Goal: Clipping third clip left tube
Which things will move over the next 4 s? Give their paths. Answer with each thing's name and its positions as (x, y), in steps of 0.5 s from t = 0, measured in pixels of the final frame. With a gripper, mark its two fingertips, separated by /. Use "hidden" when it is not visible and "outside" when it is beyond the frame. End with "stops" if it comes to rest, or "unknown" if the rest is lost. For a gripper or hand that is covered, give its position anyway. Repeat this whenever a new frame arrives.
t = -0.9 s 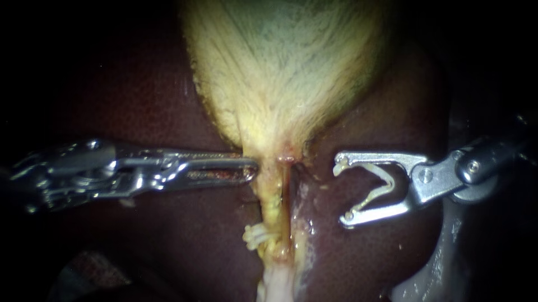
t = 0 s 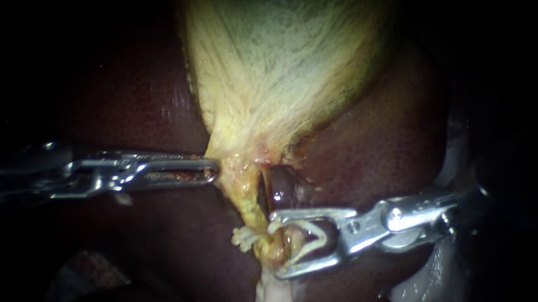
white surgical clip: (300, 242) (285, 224) (271, 220) (257, 220) (251, 218) (253, 218) (250, 222) (247, 224) (247, 216)
left gripper: (219, 164)/(217, 177) (218, 167)/(216, 180) (220, 169)/(218, 182) (224, 172)/(221, 184) (227, 171)/(225, 185) stops
right gripper: (271, 216)/(276, 275) (259, 200)/(260, 253) (248, 196)/(245, 248) (237, 196)/(231, 248) (231, 195)/(226, 245) (231, 195)/(228, 244) (226, 202)/(225, 248) (223, 208)/(222, 247) (224, 209)/(222, 227)

